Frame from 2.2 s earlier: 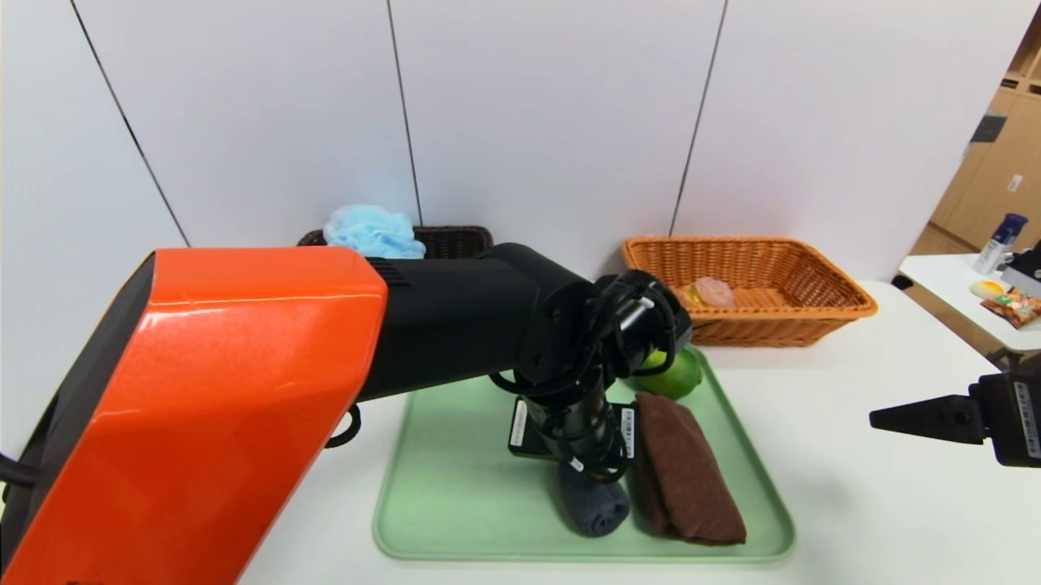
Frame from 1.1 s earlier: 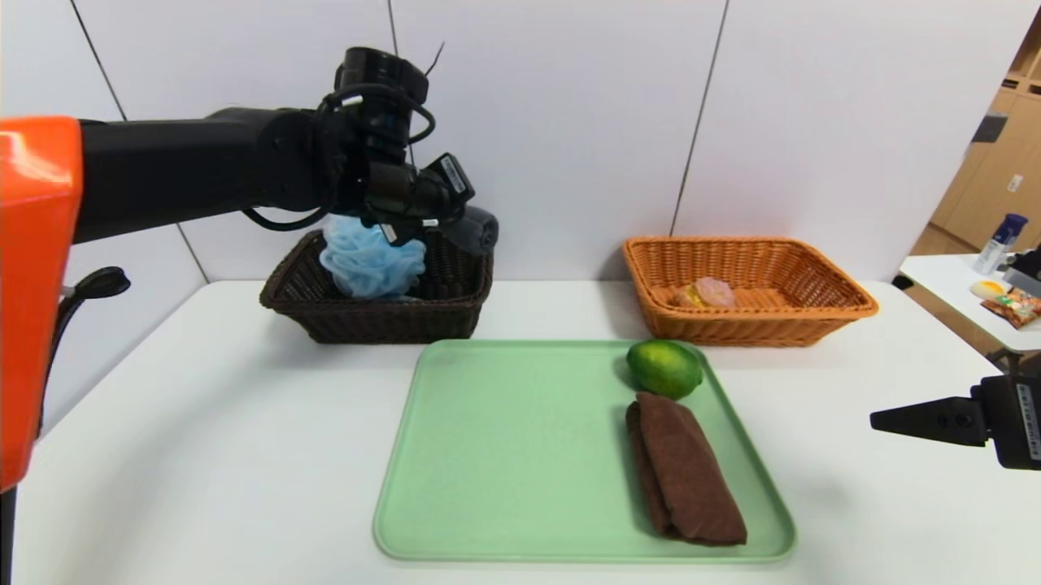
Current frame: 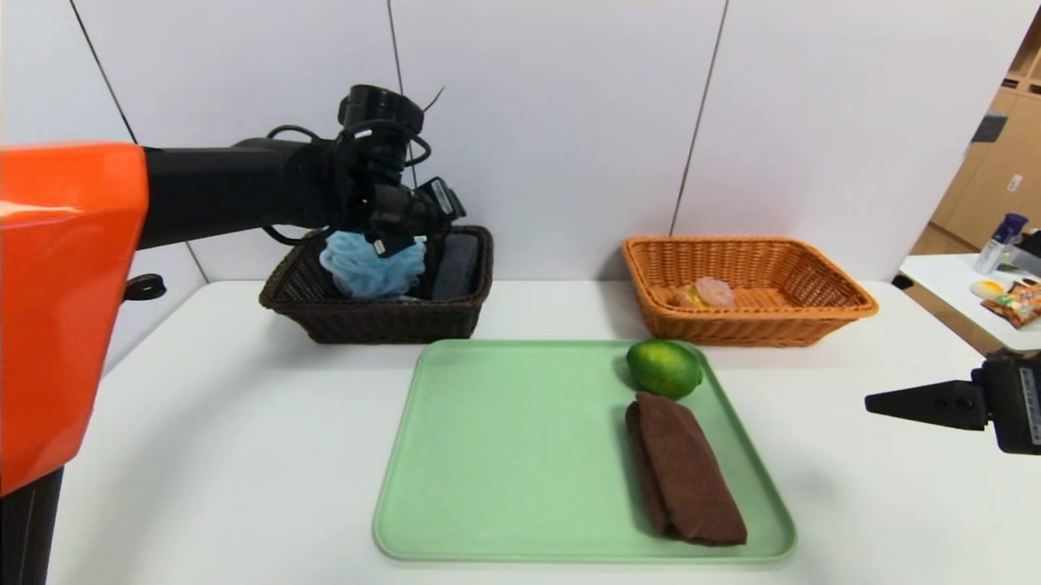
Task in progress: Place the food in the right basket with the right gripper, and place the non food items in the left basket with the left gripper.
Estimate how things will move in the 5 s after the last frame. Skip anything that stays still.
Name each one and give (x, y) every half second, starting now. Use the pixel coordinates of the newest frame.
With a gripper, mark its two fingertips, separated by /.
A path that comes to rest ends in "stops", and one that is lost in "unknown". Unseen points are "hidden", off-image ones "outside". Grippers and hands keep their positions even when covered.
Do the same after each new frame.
folded brown towel: (683, 470) (683, 470) (683, 470) (683, 470) (673, 462) (628, 406) (528, 274) (447, 206) (436, 243) (440, 258) (429, 278)
robot's left gripper: (414, 238)/(459, 211) (370, 295)/(438, 267) (296, 355)/(382, 332) (267, 373)/(357, 348) (263, 376)/(355, 351) (254, 387)/(347, 362) (231, 414)/(327, 391) (189, 447)/(292, 424) (159, 484)/(265, 462) (137, 494)/(244, 472) (140, 480)/(245, 457)
robot's right gripper: (878, 405)/(969, 408) (758, 380)/(842, 373) (668, 405)/(757, 391) (638, 450)/(723, 438) (652, 461)/(690, 456) (618, 412)/(632, 411) (510, 249)/(521, 252) (426, 194)/(438, 194) (425, 225)/(460, 221) (417, 217)/(470, 213) (455, 137)/(521, 142)

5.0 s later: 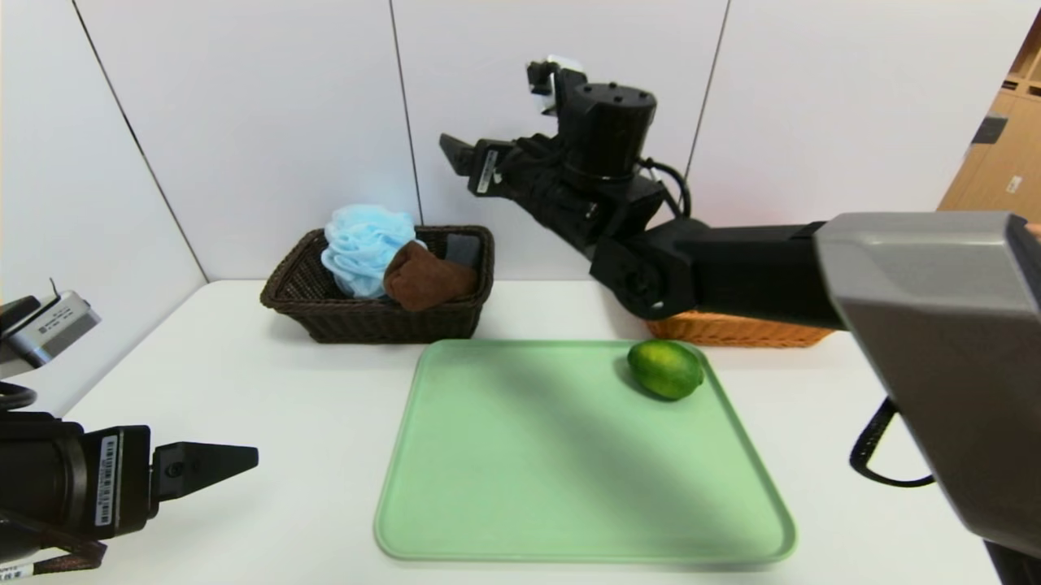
robot's left gripper: (140, 480)/(245, 457) (165, 449)/(266, 427) (194, 430)/(290, 414) (214, 418)/(309, 406) (226, 414)/(319, 402) (226, 415)/(320, 403) (227, 415)/(321, 403) (232, 416)/(325, 404) (244, 403)/(334, 390) stops
robot's right gripper: (455, 137)/(521, 142) (566, 212)/(639, 216) (682, 328)/(771, 318) (678, 349)/(762, 342) (667, 363)/(747, 356) (653, 366)/(726, 355) (656, 366)/(726, 351) (659, 369)/(724, 351) (663, 369)/(723, 347) (658, 374)/(716, 349) (643, 375)/(698, 350)

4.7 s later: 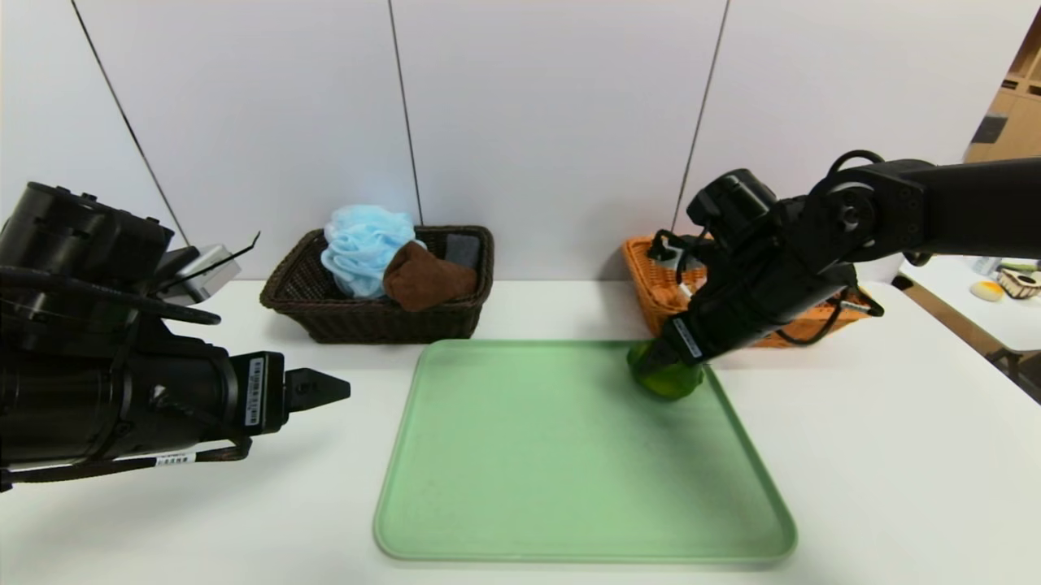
green lime: (664, 369) (664, 369) (664, 372) (667, 376) (655, 325) (697, 264) (767, 226) (758, 262) (750, 284) stops
robot's left gripper: (249, 405)/(339, 392) (249, 406)/(339, 392) (249, 407)/(339, 394) (248, 408)/(338, 395) (247, 407)/(338, 394) (247, 408)/(337, 395) (247, 406)/(338, 393) (245, 406)/(335, 392) (244, 406)/(334, 392) (216, 354)/(310, 339) (24, 304)/(143, 265)
robot's right gripper: (649, 371)/(705, 347) (640, 377)/(694, 352) (632, 379)/(686, 355) (646, 381)/(677, 367) (631, 348)/(662, 338) (679, 191)/(710, 198) (749, 218)/(784, 224) (739, 259)/(772, 264) (730, 264)/(777, 271) (753, 253)/(816, 259) (892, 274)/(989, 281)

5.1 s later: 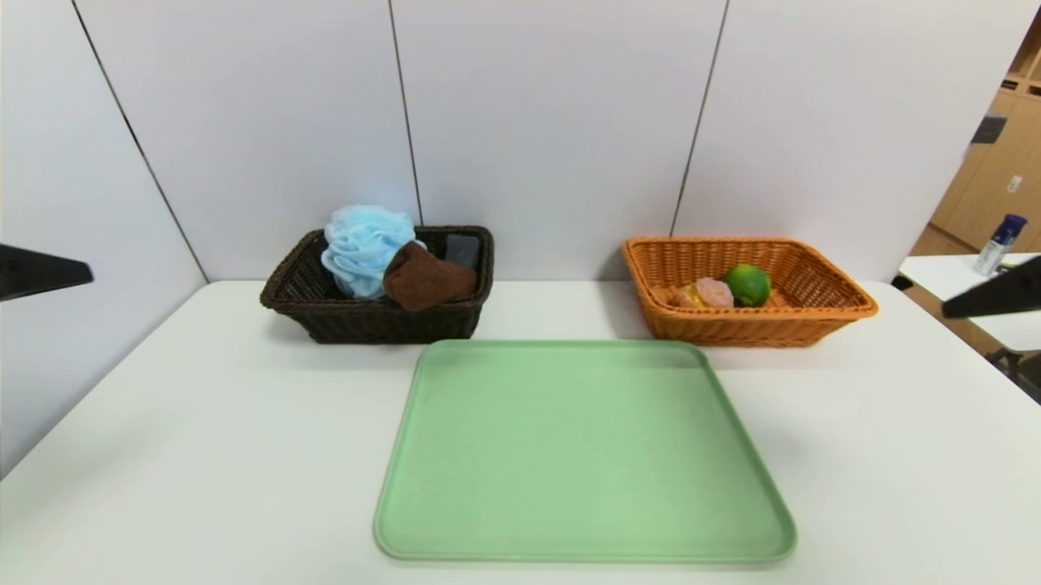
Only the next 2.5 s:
robot's left gripper: outside/(82, 276) outside outside outside outside outside
robot's right gripper: (956, 310)/outside outside outside outside outside outside

